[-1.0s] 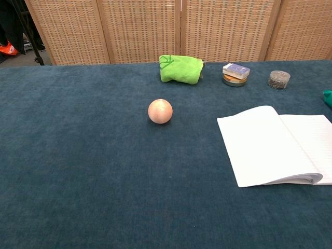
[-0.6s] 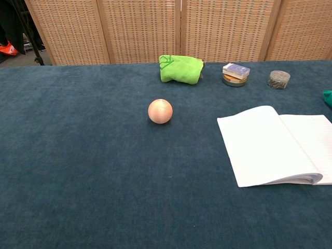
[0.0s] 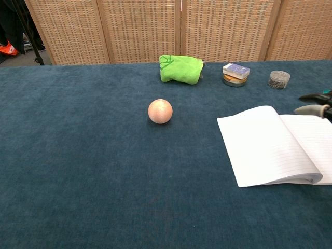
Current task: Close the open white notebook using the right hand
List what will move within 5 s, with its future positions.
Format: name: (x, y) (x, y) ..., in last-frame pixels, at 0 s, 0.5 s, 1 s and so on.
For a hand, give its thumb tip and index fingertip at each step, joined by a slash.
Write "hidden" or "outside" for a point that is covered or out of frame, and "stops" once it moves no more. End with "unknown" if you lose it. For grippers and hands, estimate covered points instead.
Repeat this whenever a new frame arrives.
white notebook with yellow spine: (284, 147) (284, 147) (284, 147) (284, 147) (284, 146) (284, 145) (282, 141) (282, 136) (286, 127) (297, 121) (313, 121)
right robot hand: (331, 174)/(294, 111) (293, 177)/(251, 118) (290, 184)/(245, 129) (287, 186)/(242, 133) (286, 187)/(240, 135) (284, 187)/(246, 143) (273, 170)/(255, 151) (275, 158)/(263, 149) (287, 141)/(277, 133) (306, 121)/(300, 107) (324, 117)/(328, 106)

